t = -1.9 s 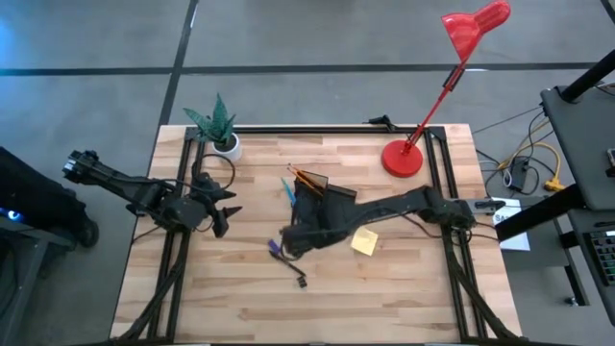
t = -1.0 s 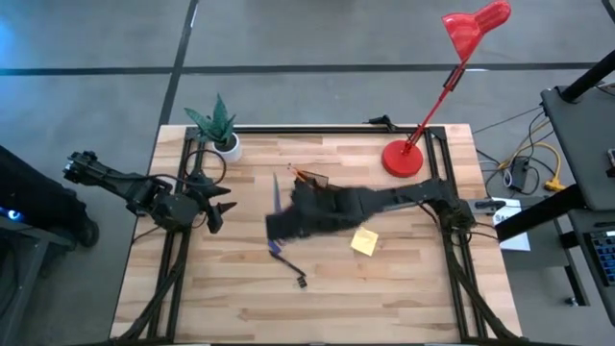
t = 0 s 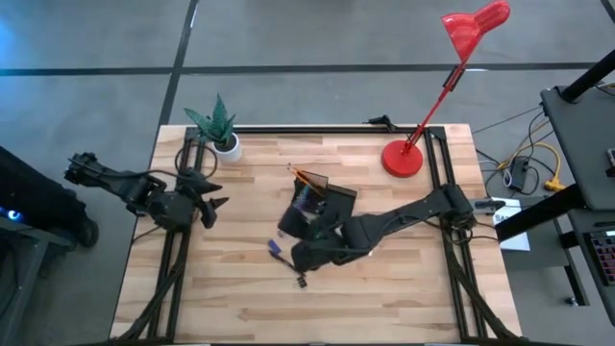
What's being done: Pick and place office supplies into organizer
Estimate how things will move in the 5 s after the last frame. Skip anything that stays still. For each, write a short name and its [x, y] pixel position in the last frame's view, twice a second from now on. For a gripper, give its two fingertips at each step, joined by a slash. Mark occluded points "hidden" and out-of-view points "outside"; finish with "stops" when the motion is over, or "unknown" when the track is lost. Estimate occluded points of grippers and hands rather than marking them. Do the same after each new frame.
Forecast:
purple-handled scissors: [294, 210] [295, 203] [297, 195] [307, 197] [300, 189] [297, 193] [300, 192] [307, 185] [311, 175] stops
robot's left gripper: [222, 187]/[227, 197] [213, 185]/[219, 194] [209, 186]/[217, 194] [210, 187]/[218, 196] [210, 191]/[218, 200] [210, 192]/[217, 201] [210, 194]/[217, 203] [206, 195]/[213, 206] stops
robot's right gripper: [290, 220]/[292, 221] [294, 186]/[293, 187] [286, 193]/[284, 195] [303, 198]/[301, 199] [292, 191]/[290, 193] [287, 198]/[286, 200] [292, 194]/[290, 196] [302, 179]/[299, 182] [311, 163]/[306, 166] [308, 161]/[302, 165] [307, 166]/[301, 171]

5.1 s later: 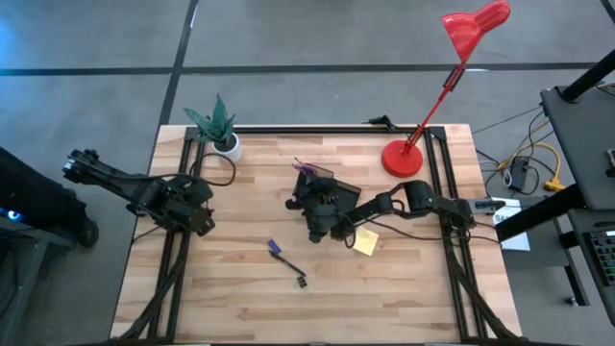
robot's left gripper: [207, 199]/[213, 210] [208, 197]/[214, 208] [223, 213]/[226, 224] [227, 234]/[228, 245] [223, 264]/[220, 276] [217, 258]/[213, 271] [220, 252]/[217, 265] [225, 250]/[222, 263] stops
robot's right gripper: [308, 167]/[302, 171] [300, 180]/[295, 185] [267, 236]/[266, 238] [290, 250]/[295, 243] [273, 252]/[279, 245] [269, 253]/[274, 246] [272, 246]/[276, 240] [268, 249]/[272, 242] [272, 247]/[276, 241] [278, 245]/[281, 240] [281, 232]/[282, 230]

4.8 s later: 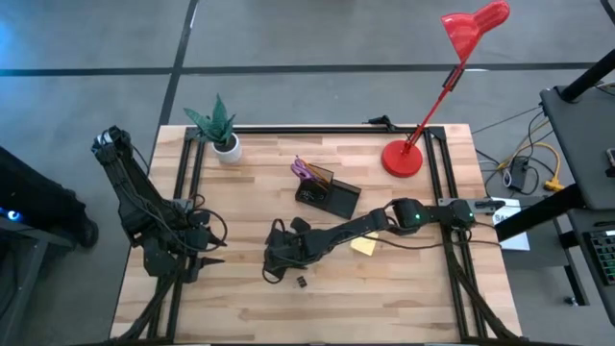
robot's left gripper: [225, 247]/[223, 261] [226, 246]/[224, 260] [227, 244]/[225, 258] [227, 243]/[226, 256] [230, 238]/[232, 250] [233, 234]/[236, 247] [234, 235]/[236, 247] [234, 235]/[236, 247] stops
robot's right gripper: [280, 242]/[282, 239] [286, 217]/[288, 215] [312, 222]/[315, 220] [312, 212]/[312, 212] [318, 234]/[319, 232] [309, 232]/[311, 223] [310, 232]/[312, 225] [310, 229]/[310, 228] [312, 200]/[312, 200] [313, 194]/[314, 191] [303, 228]/[304, 219]

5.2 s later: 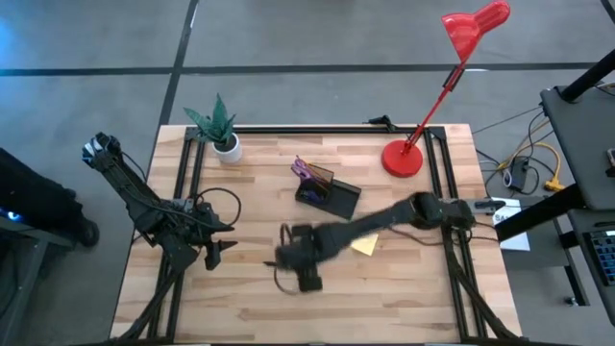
black pen: [285, 265] [285, 265] [285, 265] [285, 263] [281, 253] [277, 243] [272, 240] [266, 240] [262, 239] stops
robot's left gripper: [234, 230]/[236, 242] [233, 233]/[235, 245] [233, 233]/[235, 245] [233, 233]/[235, 245] [233, 233]/[235, 245] [233, 233]/[235, 245] [231, 228]/[233, 241] [246, 229]/[244, 242] [254, 229]/[251, 242] [255, 232]/[253, 238] [256, 235]/[255, 240]
robot's right gripper: [298, 265]/[297, 255] [290, 273]/[291, 262] [294, 272]/[296, 262] [297, 270]/[299, 264] [300, 268]/[300, 266] [286, 253]/[286, 252] [281, 246]/[281, 245] [279, 247]/[279, 246] stops

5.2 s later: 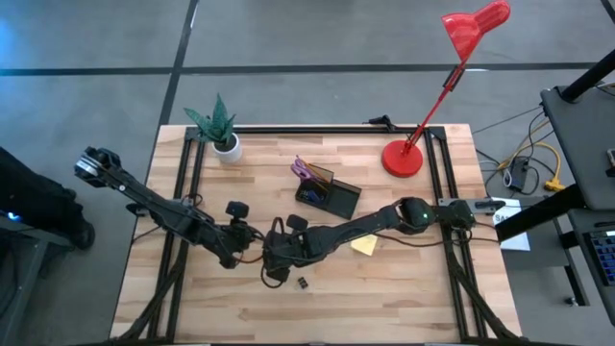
black pen: [260, 237] [261, 236] [261, 234] [267, 211] [296, 186] hidden hidden hidden [313, 177] stops
robot's left gripper: [256, 235]/[255, 240] [254, 234]/[253, 239] [254, 234]/[253, 235] [250, 207]/[249, 209] [281, 162]/[280, 163] [298, 156]/[297, 156] [300, 162]/[299, 163] [305, 169]/[302, 170] [308, 158]/[303, 165] [273, 209]/[271, 222] [241, 227]/[240, 240]
robot's right gripper: [276, 243]/[276, 243] [275, 243]/[276, 242] [274, 246]/[275, 243] [306, 235]/[312, 229] [318, 259]/[326, 255] [319, 262]/[326, 258] [320, 262]/[327, 258] [321, 262]/[328, 258] [320, 262]/[326, 258] [307, 288]/[312, 281] [302, 294]/[305, 287]

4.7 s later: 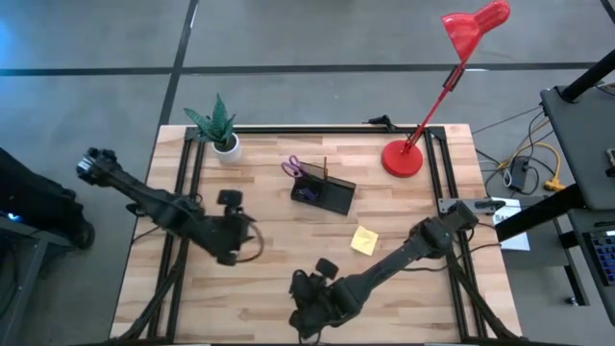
robot's left gripper: [255, 220]/[254, 233] [240, 230]/[238, 243] [246, 235]/[245, 248] [248, 234]/[246, 247] [248, 234]/[247, 247] [247, 231]/[246, 244] [236, 219]/[239, 231] [235, 218]/[238, 230] [234, 217]/[236, 229] [233, 218]/[236, 230] [241, 224]/[242, 236]
robot's right gripper: [299, 292]/[302, 285] [303, 294]/[307, 286] [299, 289]/[304, 277] [299, 276]/[302, 269] [302, 276]/[304, 273] [302, 242]/[302, 242] [303, 192]/[303, 192] [312, 194]/[312, 194] [312, 189]/[313, 189] [310, 200]/[316, 194] [350, 249]/[355, 240]

